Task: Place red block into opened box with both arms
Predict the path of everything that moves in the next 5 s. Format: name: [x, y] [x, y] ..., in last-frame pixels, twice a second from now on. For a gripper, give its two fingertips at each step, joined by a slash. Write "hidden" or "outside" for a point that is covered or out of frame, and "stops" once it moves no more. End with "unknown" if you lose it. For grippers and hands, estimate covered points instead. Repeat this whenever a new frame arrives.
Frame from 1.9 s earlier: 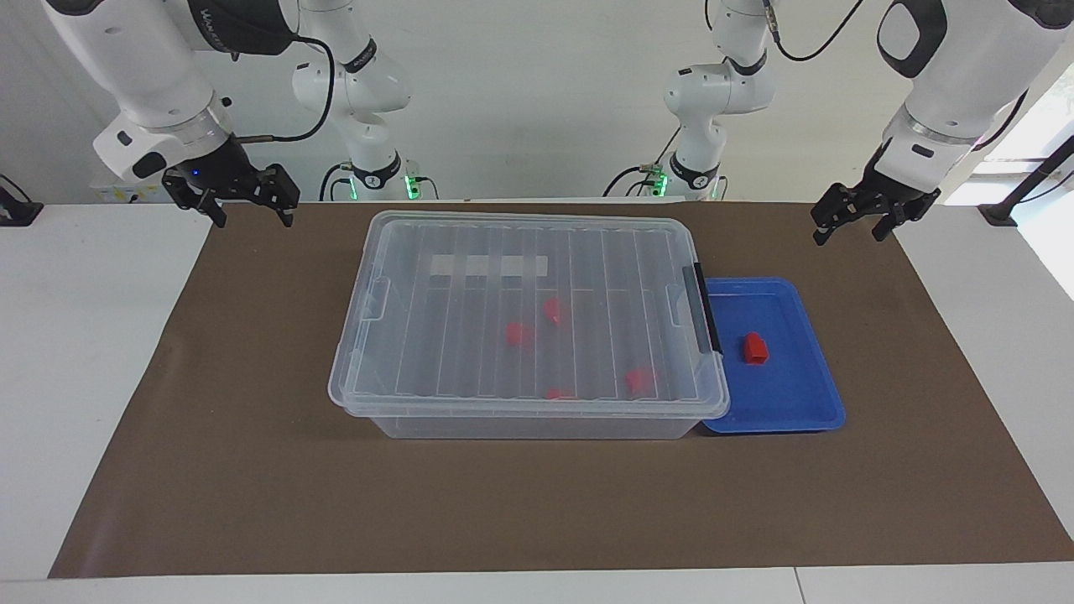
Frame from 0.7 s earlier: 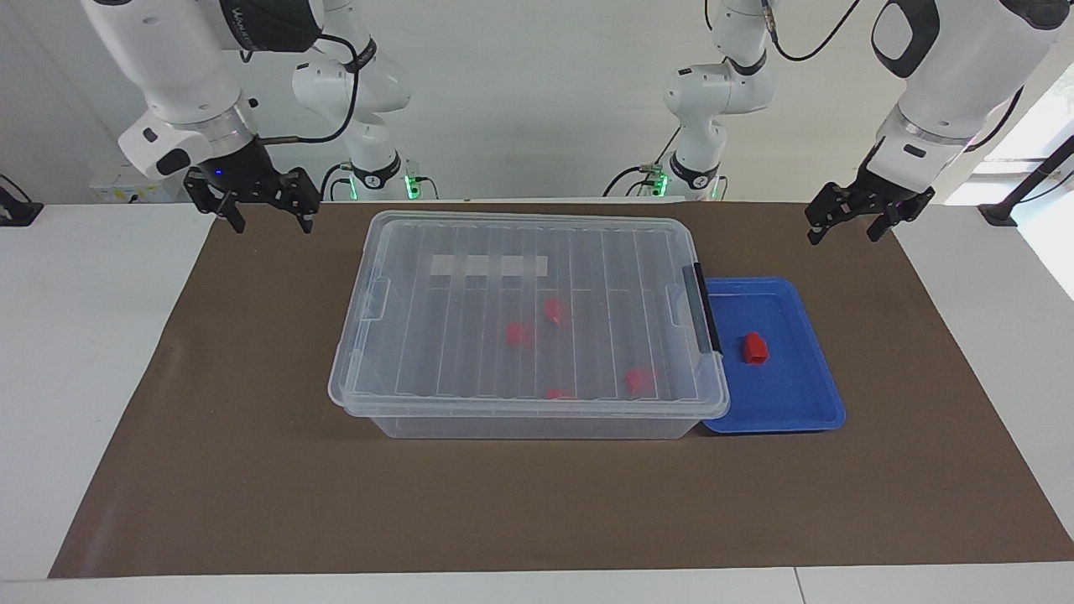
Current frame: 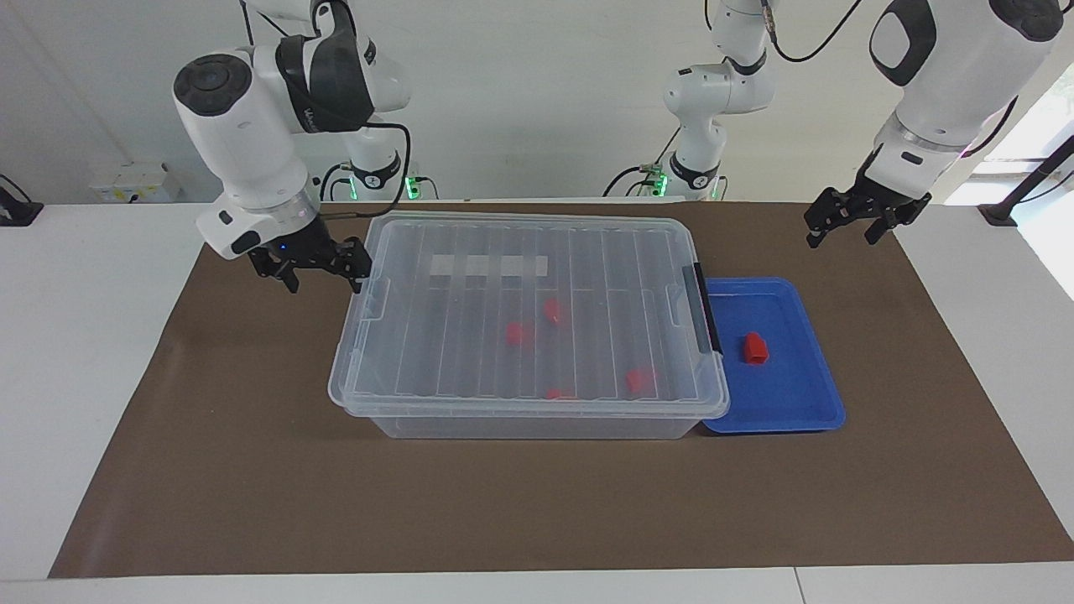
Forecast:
clear plastic box lid: [530, 309] [530, 309] [530, 309] [530, 309] [526, 309] [509, 309] [490, 308] [475, 307] [460, 307] [441, 307] [423, 307]
red block: [755, 349] [755, 349] [755, 349] [755, 349] [759, 350] [765, 347] [788, 315] [765, 291] [721, 284] [676, 291] [634, 306]
robot's left gripper: [818, 242]/[874, 237] [795, 286]/[847, 281] [774, 332]/[821, 327] [750, 352]/[791, 349] [757, 353]/[772, 351] [762, 348]/[778, 346] [787, 313]/[805, 310] [763, 290]/[782, 288] [705, 285]/[723, 282] [657, 294]/[675, 292] [625, 310]/[641, 307]
robot's right gripper: [296, 286]/[355, 287] [319, 308]/[374, 308] [324, 301]/[377, 301] [312, 298]/[364, 298] [297, 301]/[350, 298] [280, 305]/[334, 301] [264, 308]/[318, 302] [252, 309]/[307, 303] [235, 310]/[290, 303] [215, 310]/[271, 302] [205, 309]/[261, 300]

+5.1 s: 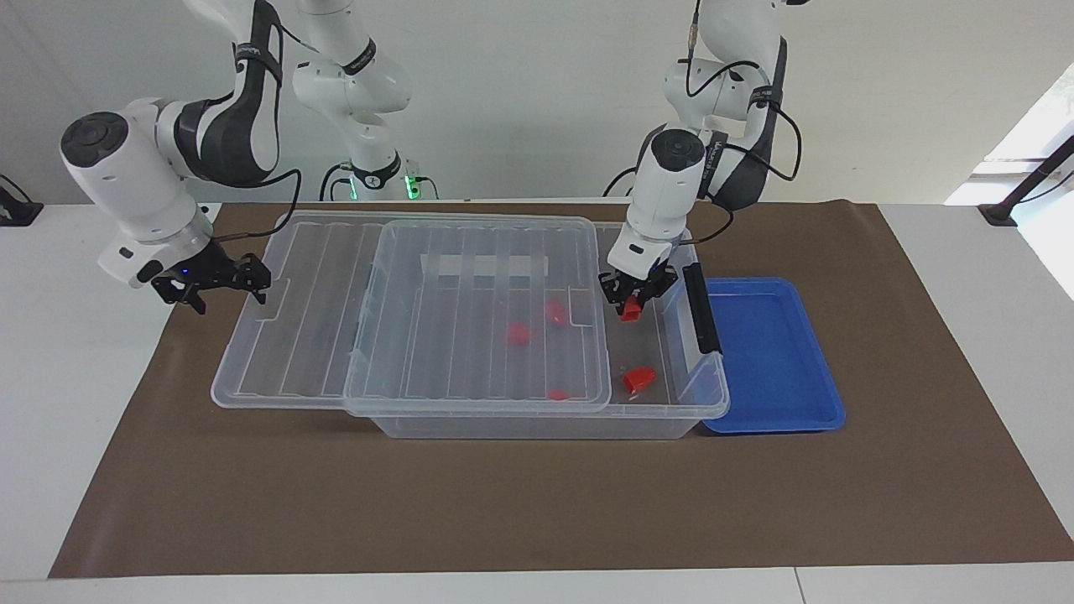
clear plastic box lid: [421, 307] [418, 305] [418, 305] [418, 305] [418, 305] [418, 305] [418, 305] [419, 305] [429, 305] [451, 306] [478, 307]
robot's left gripper: [623, 312]/[639, 309] [617, 318]/[633, 316] [610, 326]/[635, 322] [614, 308]/[658, 301] [663, 261]/[711, 253] [759, 272]/[810, 264] [839, 267]/[893, 259] [842, 261]/[896, 252] [830, 257]/[885, 250] stops
robot's right gripper: [204, 309]/[260, 300] [199, 308]/[256, 299] [199, 308]/[255, 299] [199, 308]/[255, 299] [189, 302]/[247, 292] [164, 292]/[224, 283] [178, 296]/[195, 294] [226, 310]/[227, 310] [254, 312]/[255, 312] [281, 314]/[281, 314] [306, 314]/[306, 314]

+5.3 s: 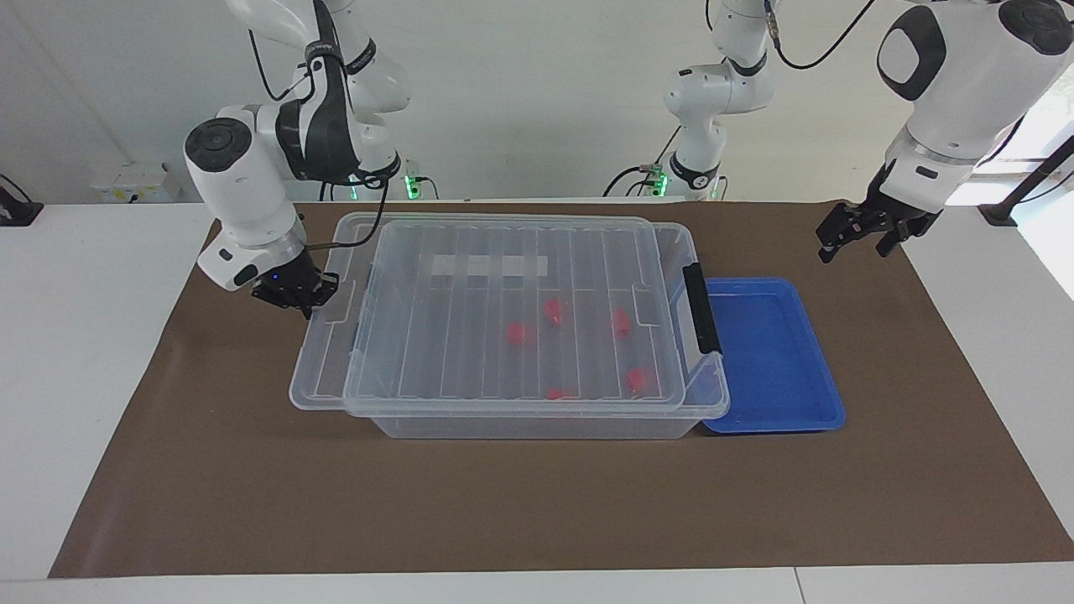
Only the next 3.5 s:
clear plastic box lid: [493, 307] [510, 309] [519, 309] stops
robot's right gripper: [313, 316]/[313, 316] [327, 316]/[328, 316] [340, 314]/[340, 314] [341, 313]/[341, 313] [328, 298]/[329, 298] [271, 262]/[305, 263] [232, 210]/[296, 212] [221, 208]/[286, 210]

